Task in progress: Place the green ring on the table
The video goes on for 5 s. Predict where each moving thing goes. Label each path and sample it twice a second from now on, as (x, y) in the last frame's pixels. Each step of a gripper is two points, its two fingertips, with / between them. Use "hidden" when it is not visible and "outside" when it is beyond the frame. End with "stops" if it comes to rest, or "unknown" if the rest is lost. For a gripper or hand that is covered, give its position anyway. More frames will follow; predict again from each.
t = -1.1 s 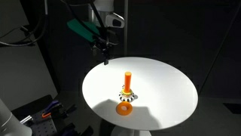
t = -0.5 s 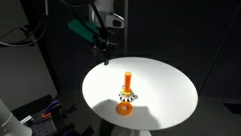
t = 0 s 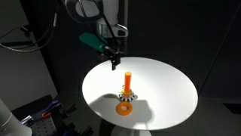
green ring: (127, 92) (127, 92) (127, 92) (127, 92) (127, 92) (127, 92) (127, 92) (127, 92) (127, 92) (127, 91) (128, 87)
gripper: (113, 70)/(102, 63) (120, 80)/(109, 73) (126, 87)/(116, 80) (128, 91)/(118, 84) (127, 91)/(118, 84) (127, 93)/(117, 86) (128, 95)/(119, 88) (129, 96)/(119, 89) (129, 95)/(120, 88) (129, 94)/(123, 90) (131, 91)/(124, 86)

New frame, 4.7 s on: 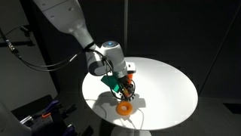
green ring: (128, 91) (129, 84) (130, 71) (128, 62) (119, 66) (115, 74) (115, 83) (115, 90) (116, 90) stops
gripper: (130, 94)/(123, 89) (132, 87)/(126, 83) (132, 76)/(125, 72) (130, 64)/(123, 61) (121, 70)/(115, 65) (118, 79)/(112, 75) (120, 88)/(112, 83) (117, 95)/(108, 88) (115, 92)/(106, 84) (117, 84)/(108, 77) (117, 78)/(108, 73)

